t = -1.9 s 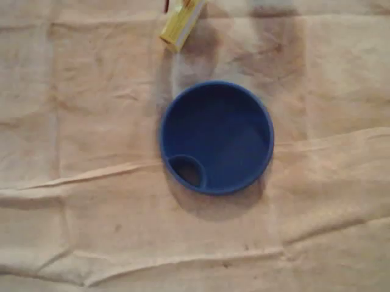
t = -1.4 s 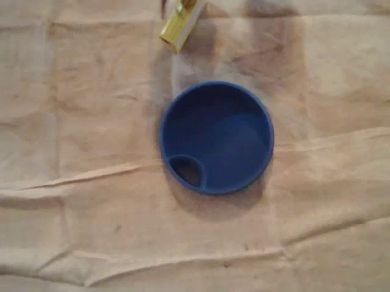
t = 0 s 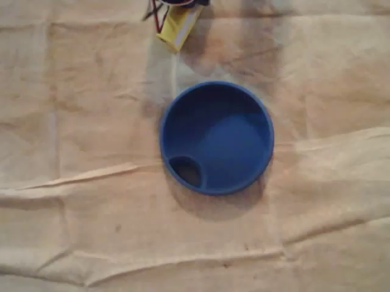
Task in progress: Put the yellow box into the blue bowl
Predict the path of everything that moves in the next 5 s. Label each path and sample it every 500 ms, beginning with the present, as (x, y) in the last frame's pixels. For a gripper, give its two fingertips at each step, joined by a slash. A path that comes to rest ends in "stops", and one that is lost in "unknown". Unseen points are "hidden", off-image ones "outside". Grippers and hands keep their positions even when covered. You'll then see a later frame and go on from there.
yellow box: (182, 21) (181, 29) (179, 36) (177, 44) (188, 70) (199, 96) (217, 122) (217, 128) (222, 142) stops
black gripper: (201, 7)/(184, 0) (201, 16)/(184, 7) (201, 24)/(184, 14) (200, 32)/(185, 21) (215, 64)/(200, 49) (229, 96)/(216, 76) (251, 125)/(241, 100) (247, 132)/(239, 109) (250, 142)/(238, 102) (249, 135)/(238, 101) (248, 117)/(243, 85)

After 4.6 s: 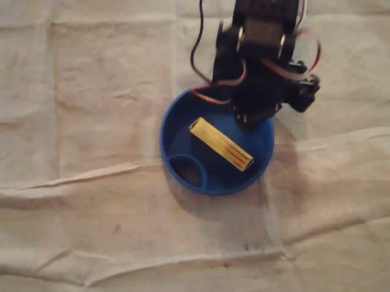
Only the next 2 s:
black gripper: (249, 133)/(238, 100) (248, 117)/(243, 85) outside outside outside

